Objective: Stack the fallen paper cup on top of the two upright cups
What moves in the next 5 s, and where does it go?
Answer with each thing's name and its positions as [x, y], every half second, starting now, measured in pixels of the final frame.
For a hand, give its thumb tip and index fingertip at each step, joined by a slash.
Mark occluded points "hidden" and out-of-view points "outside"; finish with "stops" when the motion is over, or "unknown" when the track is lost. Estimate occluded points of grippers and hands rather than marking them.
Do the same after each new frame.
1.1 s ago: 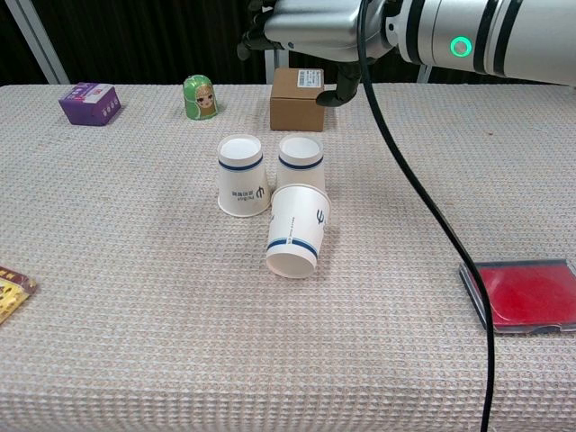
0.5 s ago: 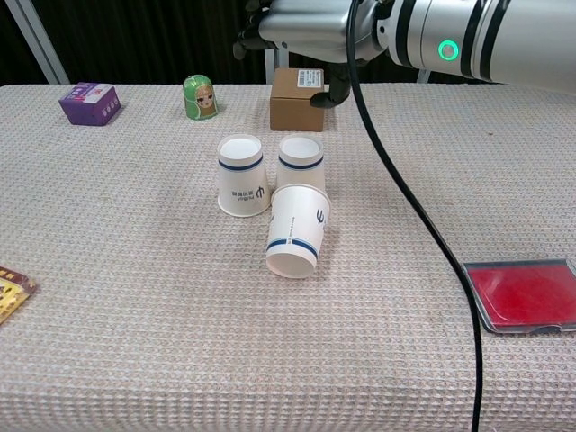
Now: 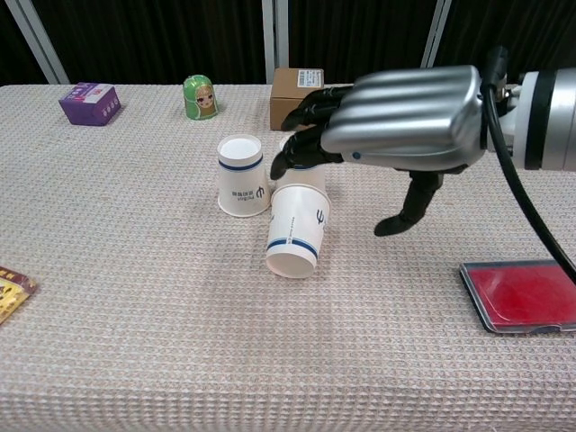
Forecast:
white paper cup with blue stripe: [298, 230] [298, 230] [297, 228] [273, 152] [254, 69] [261, 73] [263, 96] [264, 110] stops
silver and black robot hand: [378, 231]/[275, 175] [361, 272]/[251, 239] [336, 264]/[259, 245] [281, 178]/[252, 139] [245, 66]/[253, 25] [250, 48]/[265, 29] [254, 73]/[266, 50] [258, 89]/[266, 64] [268, 82]/[275, 46] [281, 64]/[287, 17] outside

